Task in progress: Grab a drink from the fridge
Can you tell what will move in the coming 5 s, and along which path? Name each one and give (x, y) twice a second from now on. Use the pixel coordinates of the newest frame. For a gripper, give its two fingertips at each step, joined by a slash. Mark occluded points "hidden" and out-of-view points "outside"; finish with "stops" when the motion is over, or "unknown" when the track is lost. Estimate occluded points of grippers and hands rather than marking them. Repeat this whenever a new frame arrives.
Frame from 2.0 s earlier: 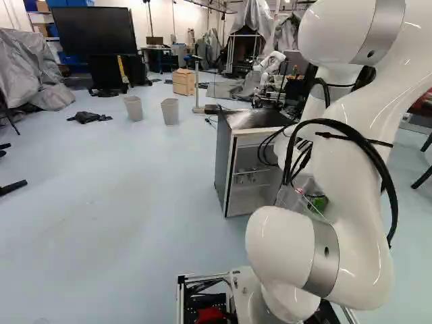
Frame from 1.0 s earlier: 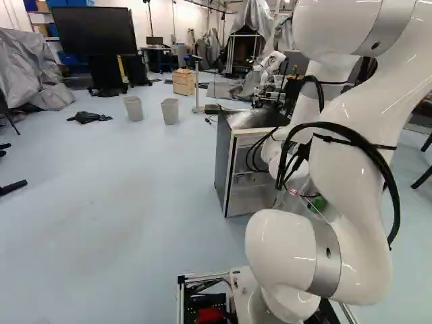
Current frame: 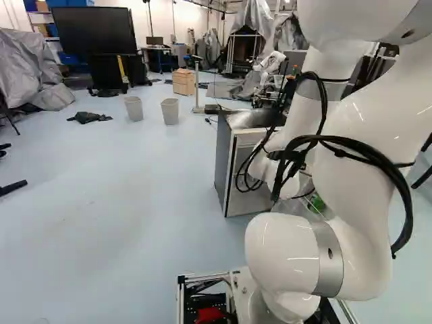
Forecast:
red soda can: hidden hidden hidden (269, 164) (268, 158) (269, 151) (268, 144) (266, 137) (263, 131) (260, 127) (257, 125)
robot gripper: (261, 166)/(273, 167) (261, 169)/(273, 169) (263, 169)/(275, 169) (263, 163)/(275, 164) (262, 158)/(274, 158) (263, 151)/(275, 151) (262, 143)/(274, 144) (259, 137)/(272, 137) (257, 131)/(269, 131) (253, 127)/(266, 127) (251, 124)/(263, 125)

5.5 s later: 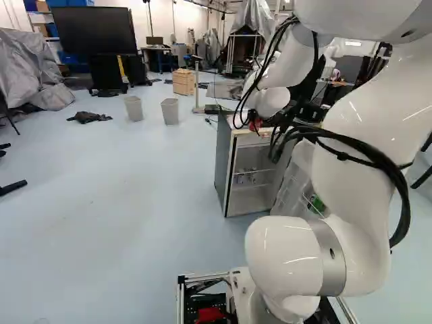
robot gripper: (248, 122)/(261, 122) (246, 119)/(259, 120) (245, 119)/(258, 119) (244, 118)/(258, 119) (240, 118)/(264, 117) (242, 120)/(270, 120) (245, 117)/(274, 117) (248, 113)/(279, 115) (258, 111)/(289, 115) (268, 109)/(299, 115) (280, 110)/(306, 119)

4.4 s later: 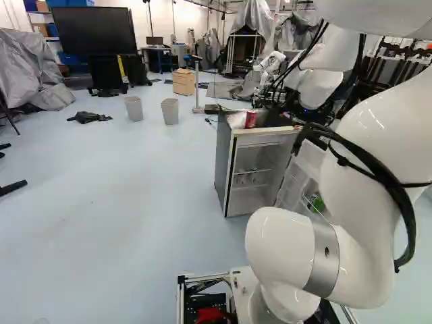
robot gripper: (266, 109)/(297, 115) (278, 110)/(305, 118) (289, 111)/(313, 122) (303, 114)/(327, 126) (316, 117)/(340, 131) (326, 123)/(352, 138) (337, 129)/(363, 144) (347, 136)/(373, 153) (354, 146)/(380, 163) (355, 151)/(381, 169) (348, 150)/(375, 170)

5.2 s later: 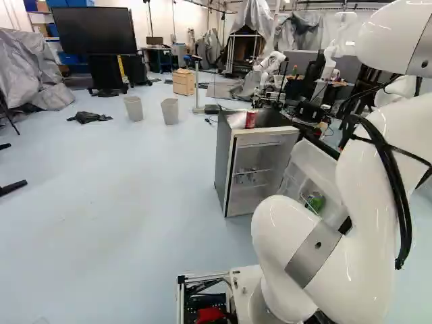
mini fridge door: (313, 190) (309, 191) (305, 192) (301, 192) (298, 192) (290, 192) (281, 192) (273, 190) (268, 187) (265, 184) (264, 183)
green soda can: (315, 202) (307, 202) (300, 201) (294, 200) (288, 198) (278, 195) hidden hidden hidden hidden hidden
robot gripper: (346, 150)/(373, 170) (333, 149)/(362, 170) (322, 149)/(351, 171) (312, 149)/(341, 171) (300, 148)/(329, 170) (286, 146)/(314, 169) (275, 145)/(301, 166) (263, 142)/(288, 161) (255, 140)/(280, 159) (251, 140)/(276, 159) (250, 141)/(276, 158)

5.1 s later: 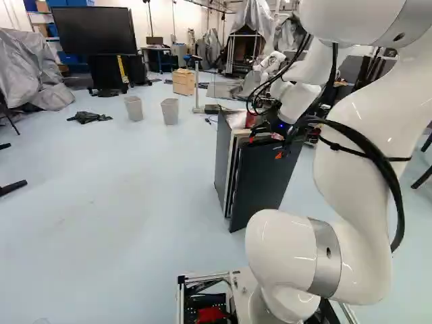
robot gripper: (250, 141)/(276, 158) (258, 143)/(287, 157) (263, 150)/(294, 157) (263, 154)/(294, 157) (263, 156)/(292, 157) (262, 159)/(290, 156) (260, 157)/(287, 153) (258, 155)/(283, 149) (255, 153)/(279, 145) stops

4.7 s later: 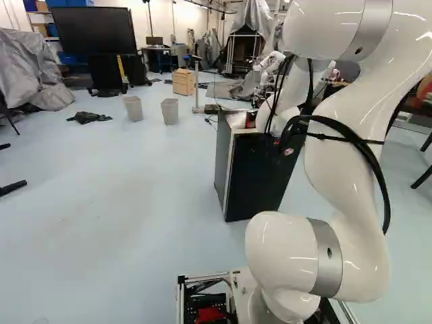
robot gripper: (252, 150)/(275, 142) (254, 154)/(278, 146) (254, 157)/(278, 149) (250, 153)/(275, 148) (246, 148)/(270, 143) (242, 143)/(266, 139) (237, 138)/(262, 134) (234, 132)/(258, 128) (235, 127)/(259, 124) stops

